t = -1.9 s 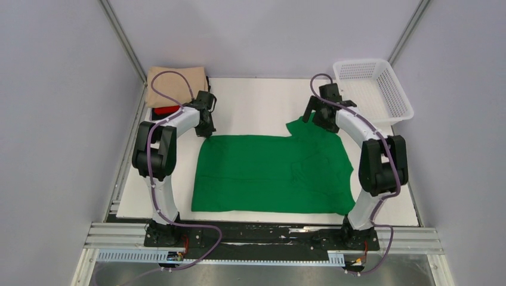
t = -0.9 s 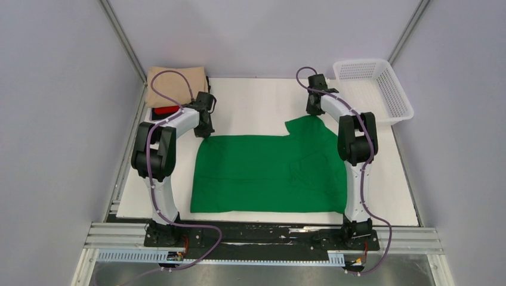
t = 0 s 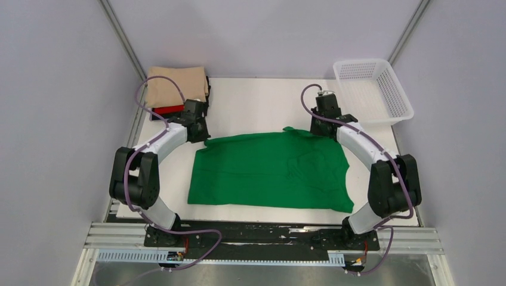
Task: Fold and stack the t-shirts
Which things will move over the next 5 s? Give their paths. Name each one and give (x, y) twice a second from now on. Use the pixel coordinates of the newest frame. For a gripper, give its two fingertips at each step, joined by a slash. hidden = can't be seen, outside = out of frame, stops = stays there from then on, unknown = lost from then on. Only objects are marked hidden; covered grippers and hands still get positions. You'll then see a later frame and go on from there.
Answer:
green t-shirt: (271, 169) (271, 172) (270, 177) (270, 180) (270, 181) (269, 181) (268, 181) (266, 181) (266, 174) (268, 157) (270, 151)
robot's left gripper: (205, 139)/(205, 139) (202, 135)/(202, 135) (200, 137)/(200, 137) (204, 155)/(204, 155) (172, 164)/(194, 156) (208, 154)/(229, 149) (205, 172)/(224, 166) (201, 172)/(220, 166) (210, 179)/(229, 175) (236, 190)/(254, 188) (249, 192)/(268, 193)
robot's right gripper: (314, 130)/(315, 130) (323, 144)/(324, 144) (329, 151)/(330, 151) (331, 169)/(332, 169) (324, 186)/(350, 195) (298, 158)/(319, 167) (307, 189)/(329, 202) (304, 163)/(323, 177) (304, 153)/(319, 169) (289, 96)/(300, 110) (274, 81)/(284, 94)

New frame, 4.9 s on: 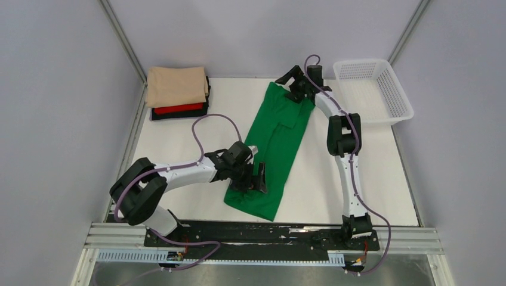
green t-shirt: (270, 152) (269, 150) (269, 150) (269, 150) (269, 151) (271, 153) (272, 156) (273, 154) (273, 142) (273, 133) (273, 132)
robot's left gripper: (248, 192)/(267, 193) (247, 196)/(266, 197) (225, 203)/(245, 205) (222, 184)/(243, 184) (226, 199)/(235, 200) (234, 200)/(234, 200) (240, 212)/(240, 212) (252, 200)/(252, 200) (253, 159)/(253, 159) (254, 136)/(254, 136) (256, 134)/(256, 134)
robot's right gripper: (277, 83)/(287, 96) (270, 81)/(281, 92) (271, 79)/(283, 89) (282, 87)/(300, 94) (265, 190)/(282, 183) (272, 217)/(283, 211) (288, 216)/(289, 216) (291, 204)/(292, 204) (292, 161)/(293, 161) (295, 141)/(295, 142) (295, 140)/(296, 140)

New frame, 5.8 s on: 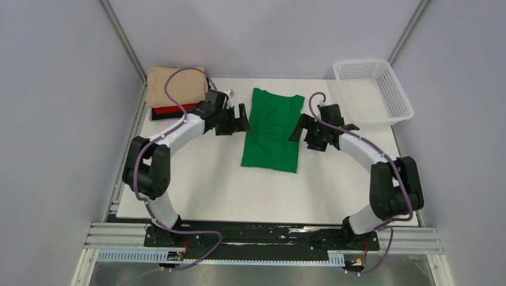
green t-shirt: (273, 130) (274, 131) (274, 133) (275, 136) (273, 143) (270, 150) (270, 147) (273, 145) stops
robot's left gripper: (233, 133)/(251, 130) (236, 167)/(250, 165) (248, 166)/(248, 166) (243, 171)/(243, 171) (239, 183)/(239, 183) (239, 152)/(239, 152) (244, 127)/(244, 127) (249, 119)/(249, 119) (248, 120)/(252, 120) (239, 128)/(255, 125) (249, 133)/(260, 132)
robot's right gripper: (289, 139)/(307, 146) (294, 172)/(301, 175) (293, 172)/(295, 173) (297, 180)/(297, 180) (293, 198)/(294, 198) (298, 168)/(298, 168) (304, 144)/(304, 145) (307, 132)/(307, 132) (304, 128)/(308, 129) (304, 126)/(322, 135) (310, 135)/(329, 145)

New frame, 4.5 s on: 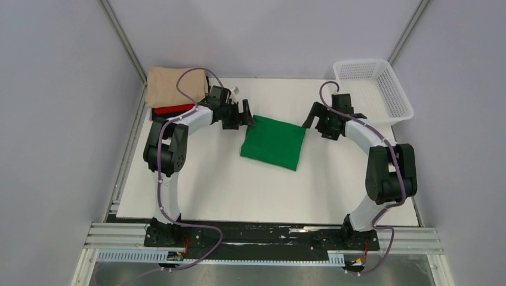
green t-shirt: (274, 144) (274, 144) (267, 141) (245, 119) (211, 92) (208, 85) (207, 68) (201, 70) (186, 83) (181, 82) (178, 82)
robot's left gripper: (239, 128)/(255, 124) (249, 133)/(260, 132) (255, 135)/(255, 135) (230, 102)/(230, 102) (201, 77)/(201, 77) (201, 70)/(201, 70) (197, 52)/(197, 52) (187, 53)/(187, 53) (169, 73)/(169, 73) (158, 76)/(158, 76) (141, 71)/(161, 70)
robot's right gripper: (304, 126)/(322, 135) (310, 135)/(329, 145) (318, 133)/(339, 142) (329, 133)/(351, 143) (332, 132)/(354, 143) (332, 132)/(354, 143) (332, 133)/(353, 144) (330, 136)/(352, 146) stops

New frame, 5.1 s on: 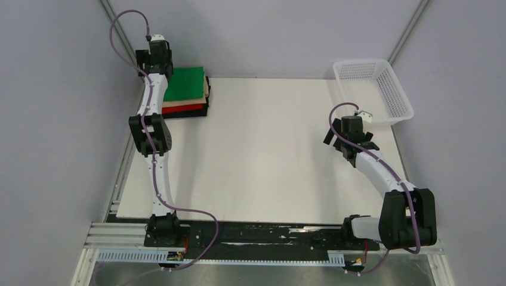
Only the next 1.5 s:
robot's left gripper: (141, 71)/(161, 70) (153, 73)/(175, 69) (173, 128)/(196, 123) (183, 138)/(204, 134)

